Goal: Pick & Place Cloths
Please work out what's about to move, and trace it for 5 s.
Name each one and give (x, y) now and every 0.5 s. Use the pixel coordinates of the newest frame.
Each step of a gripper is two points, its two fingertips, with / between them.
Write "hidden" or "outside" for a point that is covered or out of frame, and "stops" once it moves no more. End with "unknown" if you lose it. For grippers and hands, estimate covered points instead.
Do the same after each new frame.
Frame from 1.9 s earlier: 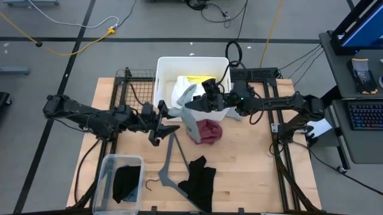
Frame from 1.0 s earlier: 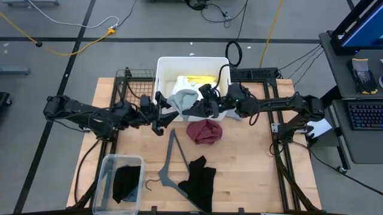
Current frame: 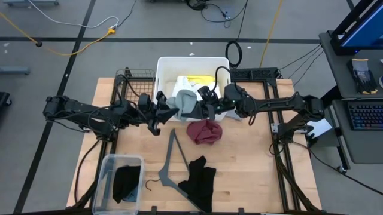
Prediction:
grey-green cloth: (183, 104) (181, 114) (175, 128) (163, 150) (144, 169) (125, 176) (120, 178) (124, 181) (127, 182) stops
robot's left gripper: (179, 106)/(179, 110) (181, 117)/(181, 117) (174, 124)/(174, 124) (164, 141)/(164, 141) (142, 169)/(142, 169) (116, 169)/(116, 169) (109, 168)/(109, 168) (124, 179)/(124, 179) (128, 175)/(131, 177) (121, 177)/(129, 184) (143, 143)/(145, 154)
robot's right gripper: (181, 114)/(181, 114) (191, 142)/(190, 141) (201, 151)/(200, 149) (205, 150)/(205, 148) stops

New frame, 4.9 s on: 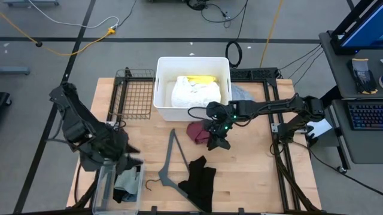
maroon cloth: (204, 131) (204, 131) (204, 131) (204, 131) (204, 131) (204, 131) (207, 137) (212, 144) (216, 150) (215, 152) (219, 142)
robot's left gripper: (141, 153)/(143, 163) (143, 121)/(147, 135) (140, 119)/(144, 131) (140, 119)/(144, 131) (140, 119)/(144, 131) (139, 116)/(144, 128) (139, 117)/(144, 127) (143, 117)/(149, 127) (158, 118)/(165, 130) (185, 122)/(189, 136) (206, 128)/(208, 142)
robot's right gripper: (208, 150)/(207, 148) (204, 145)/(204, 141) (213, 147)/(210, 140) (213, 148)/(210, 139) (213, 141)/(212, 131) (218, 141)/(217, 133) (216, 139)/(216, 136) (222, 153)/(222, 153) (225, 160)/(225, 160) (223, 148)/(223, 148) (225, 134)/(225, 134)

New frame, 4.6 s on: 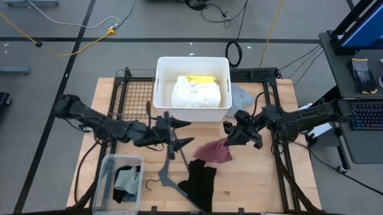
maroon cloth: (214, 152) (220, 139) (221, 147) (232, 146) (232, 146) (211, 137) (187, 120) (153, 87) (132, 70) (131, 82) (137, 92)
robot's left gripper: (191, 123)/(194, 138) (210, 129)/(212, 143) (229, 141)/(228, 155) (234, 141)/(234, 153) (234, 141)/(234, 142) (222, 142)/(222, 142) (191, 116)/(191, 116) (154, 77)/(154, 77) (127, 61)/(127, 61) (128, 71)/(128, 72) (133, 84)/(133, 84)
robot's right gripper: (224, 145)/(224, 145) (224, 134)/(224, 134) (226, 135)/(226, 135) (222, 133)/(222, 133) (222, 131)/(221, 131) (233, 145)/(227, 143) (239, 157)/(234, 155) (227, 150)/(226, 150) (220, 142)/(220, 142) (219, 139)/(219, 139) (219, 139)/(219, 139)

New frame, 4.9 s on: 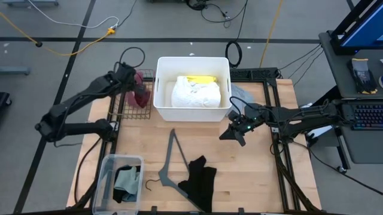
maroon cloth: (137, 91) (136, 96) (136, 101) stops
light blue cloth: (239, 102) (239, 102) (239, 102) (239, 102) (239, 102) (239, 102) (239, 102) (239, 102) (239, 102) (240, 106) (245, 110)
robot's left gripper: (134, 82)/(134, 82) (134, 89)/(135, 89) (131, 88)/(140, 91) (138, 77)/(148, 80) (155, 69)/(163, 72) (162, 66)/(168, 71) (162, 66)/(168, 71) (161, 66)/(166, 71) (157, 63)/(161, 70) stops
robot's right gripper: (219, 139)/(219, 139) (220, 140)/(220, 140) (230, 130)/(230, 130) (239, 109)/(239, 109) (243, 105)/(243, 105) (241, 109)/(244, 104) (240, 108)/(246, 99) (238, 107)/(245, 98) (236, 107)/(242, 99) (239, 113)/(246, 106) (247, 114)/(248, 113)

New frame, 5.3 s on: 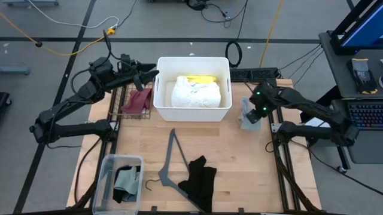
light blue cloth: (250, 113) (243, 98) (227, 90) (208, 84) (194, 81) (187, 82) (189, 83) (186, 80) (169, 68) (152, 64) (140, 69)
robot's left gripper: (156, 65)/(159, 71) (159, 71)/(160, 78) (171, 78)/(168, 87) (188, 82)/(186, 91) (192, 84)/(188, 93) (191, 82)/(188, 91) (189, 84)/(189, 86) (185, 79)/(185, 79) (169, 66)/(169, 66) (150, 63)/(151, 63) (141, 66)/(142, 67)
robot's right gripper: (249, 118)/(250, 118) (245, 109)/(244, 108) (232, 93)/(232, 93) (213, 86)/(212, 86) (195, 83)/(195, 83) (184, 86)/(184, 86) (183, 94)/(182, 93) (187, 102)/(183, 100) (202, 108)/(196, 107) (207, 107)/(201, 106) (219, 106)/(212, 104)

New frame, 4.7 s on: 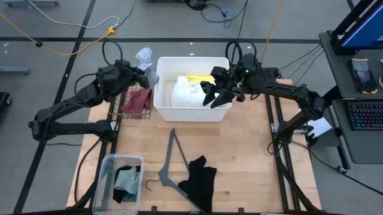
light blue cloth: (147, 66) (135, 72) (135, 94) (134, 96) (134, 99) (136, 99) stops
robot's left gripper: (146, 65)/(147, 65) (136, 70)/(136, 70) (135, 85)/(135, 85) (133, 89)/(134, 90) (132, 90)/(135, 91) (130, 90)/(141, 92) (140, 78)/(149, 82) (142, 83)/(147, 91) (144, 92)/(147, 101) stops
robot's right gripper: (211, 107)/(204, 105) (225, 106)/(217, 104) (234, 112)/(224, 110) (233, 125)/(224, 123) (233, 127)/(225, 124) (229, 129)/(222, 126) (230, 135)/(222, 132) (224, 144)/(217, 138) (207, 151)/(206, 144) (208, 176)/(207, 169) (211, 176)/(209, 169)

